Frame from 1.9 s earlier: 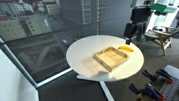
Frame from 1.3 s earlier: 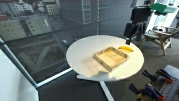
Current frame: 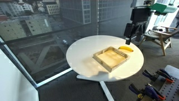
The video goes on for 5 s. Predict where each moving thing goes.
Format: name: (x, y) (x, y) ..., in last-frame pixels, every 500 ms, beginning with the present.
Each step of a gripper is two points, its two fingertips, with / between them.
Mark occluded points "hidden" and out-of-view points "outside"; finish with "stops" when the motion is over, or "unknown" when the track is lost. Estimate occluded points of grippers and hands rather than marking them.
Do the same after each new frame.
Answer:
gripper: (137, 42)/(128, 44) (137, 42)/(128, 44) (137, 42)/(128, 44) (137, 42)/(128, 44) (137, 42)/(128, 44) (137, 42)/(128, 44) (137, 40)/(127, 42) (137, 37)/(127, 39) (136, 33)/(127, 35) (134, 31)/(125, 32) (133, 28)/(124, 29)

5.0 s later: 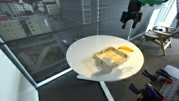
gripper: (133, 28)/(124, 29) (133, 28)/(123, 28) (134, 27)/(124, 27) (135, 27)/(125, 27) (136, 26)/(127, 26) (137, 27)/(128, 27) (138, 28)/(129, 27) (139, 29)/(129, 29) (139, 31)/(130, 31) stops

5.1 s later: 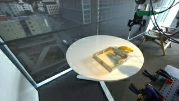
gripper: (139, 31)/(130, 31) (139, 31)/(130, 31) (139, 31)/(130, 31) (139, 30)/(130, 30) (139, 29)/(131, 29) (139, 28)/(131, 28) (140, 29)/(131, 29) (140, 29)/(132, 30) (139, 28)/(131, 29) stops

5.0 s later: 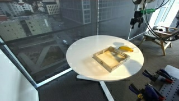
gripper: (139, 28)/(133, 29) (139, 27)/(133, 29) (138, 27)/(133, 29) (136, 26)/(132, 27) stops

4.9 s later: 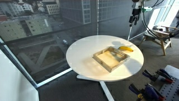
gripper: (135, 25)/(131, 27) (135, 25)/(131, 27) (135, 25)/(131, 27) (135, 25)/(130, 26) (133, 25)/(129, 27) (133, 26)/(128, 28) (132, 27)/(128, 29) (132, 28)/(129, 30) (131, 29)/(128, 31) (131, 31)/(128, 32) (130, 32)/(127, 34)

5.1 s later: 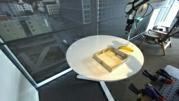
gripper: (129, 32)/(127, 34) (127, 33)/(125, 35) (126, 34)/(124, 36) (126, 36)/(123, 38) (125, 38)/(123, 39) (125, 39)/(123, 41) (125, 40)/(123, 42) stops

